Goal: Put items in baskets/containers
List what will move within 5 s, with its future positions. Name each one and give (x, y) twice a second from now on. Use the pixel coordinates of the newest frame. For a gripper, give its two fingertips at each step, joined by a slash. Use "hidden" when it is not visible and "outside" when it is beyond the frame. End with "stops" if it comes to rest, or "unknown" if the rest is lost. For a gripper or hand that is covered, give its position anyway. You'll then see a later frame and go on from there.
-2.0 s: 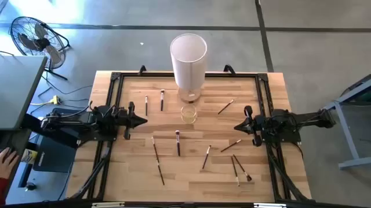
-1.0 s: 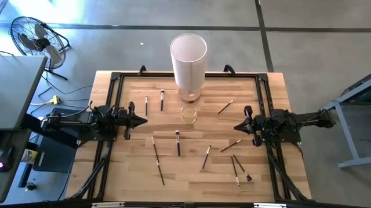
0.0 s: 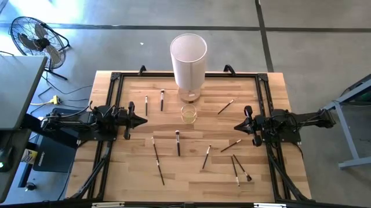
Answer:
robot's left gripper: (147, 121)/(147, 121) (147, 121)/(147, 121) (147, 118)/(147, 118) (156, 105)/(156, 105) (174, 111)/(174, 111) (170, 130)/(170, 130) (173, 125)/(176, 126) (175, 128)/(179, 130) (177, 131)/(182, 133) (179, 134)/(180, 134) (182, 130)/(182, 130)

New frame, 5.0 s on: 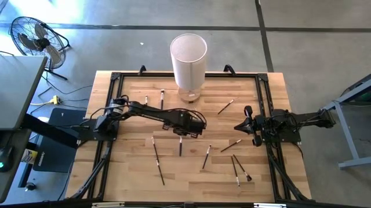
thick makeup brush with silver ferrule: (181, 143) (187, 132) hidden hidden (214, 106) (198, 106) (192, 108) (190, 113) stops
robot's left gripper: (182, 130)/(182, 130) (191, 116)/(191, 116) (199, 91)/(199, 91) (221, 98)/(221, 98) (219, 98)/(219, 98) (198, 99)/(198, 99) (193, 101)/(194, 101) (192, 101)/(194, 104) (193, 101)/(195, 106) (176, 125)/(180, 128) (161, 149)/(161, 149)

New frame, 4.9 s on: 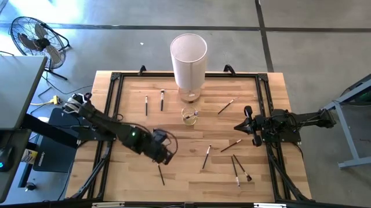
robot's left gripper: (165, 148)/(166, 149) (150, 150)/(150, 150) (146, 146)/(146, 146) stops
robot's right gripper: (234, 129)/(234, 128) (226, 118)/(226, 118) (234, 123)/(234, 123) (244, 138)/(247, 139) (239, 139)/(243, 140) (237, 141)/(241, 142) (237, 143)/(238, 144) (235, 139)/(235, 140) (225, 136)/(225, 136) stops

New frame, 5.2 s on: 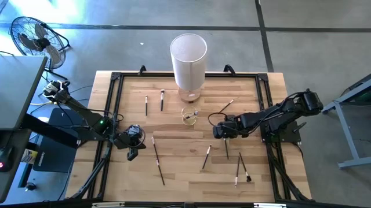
thin black makeup brush: (226, 147) (226, 147) (226, 147) (226, 147) (225, 139) (213, 119) (195, 108) (189, 114) (186, 116) stops
robot's left gripper: (146, 147)/(146, 147) (146, 147)/(146, 147) (146, 147)/(146, 147) (146, 147)/(146, 147) (146, 147)/(146, 147) (152, 143)/(152, 143) (153, 141)/(153, 141) (153, 139)/(153, 139) (153, 132)/(154, 134) (152, 113)/(156, 117) (148, 97)/(153, 98)
robot's right gripper: (225, 134)/(226, 134) (225, 132)/(227, 132) (225, 131)/(227, 131) (226, 134)/(227, 134) (221, 125)/(221, 125) (210, 106)/(210, 106) (192, 100)/(192, 100) (188, 108)/(189, 107) (203, 106)/(205, 103) (227, 117)/(228, 115) (227, 117)/(229, 115)

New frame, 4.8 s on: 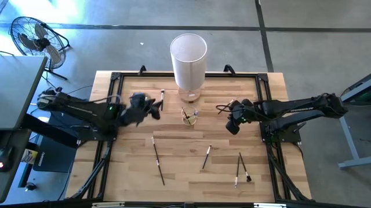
short black makeup brush: hidden (146, 106) (146, 106) (146, 106) (146, 106) (145, 106) (157, 102) (174, 101) (187, 104) (189, 107) (190, 110)
robot's left gripper: (156, 99)/(161, 101) (140, 93)/(144, 93) (143, 91)/(149, 91) (144, 94)/(150, 95) (144, 96)/(148, 96) (146, 99)/(146, 99) (153, 93)/(153, 93) (177, 84)/(177, 84) (192, 98)/(192, 98) (194, 102)/(194, 103) (195, 101)/(196, 104)
robot's right gripper: (227, 118)/(229, 116) (228, 113)/(230, 111) (228, 110)/(230, 109) stops

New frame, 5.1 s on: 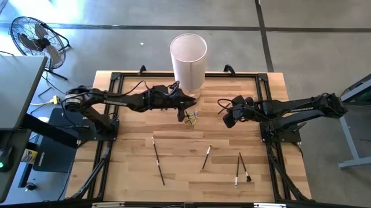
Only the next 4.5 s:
long fine-tipped makeup brush: (237, 172) (237, 172) (237, 172) (237, 172) (237, 172) (237, 172) (230, 175) stops
fluffy-headed makeup brush: (245, 168) (245, 168) (245, 168) (245, 168) (245, 168) (245, 168) (240, 168) (241, 161) (228, 151) (211, 142)
robot's left gripper: (196, 100)/(197, 104) (180, 120)/(181, 121) (164, 137)/(164, 137) (156, 135)/(156, 135) (161, 137)/(161, 137) (169, 138)/(169, 138) (173, 140)/(173, 140) (175, 142)/(176, 144) (183, 137)/(183, 143) (194, 135)/(192, 143)
robot's right gripper: (227, 111)/(229, 109) (226, 118)/(227, 116) (220, 132)/(220, 132) (228, 157)/(228, 157) (245, 178)/(249, 175) (246, 182)/(252, 178) (248, 180)/(248, 180) (252, 171)/(252, 171) (242, 165)/(242, 165) (226, 152)/(226, 152)

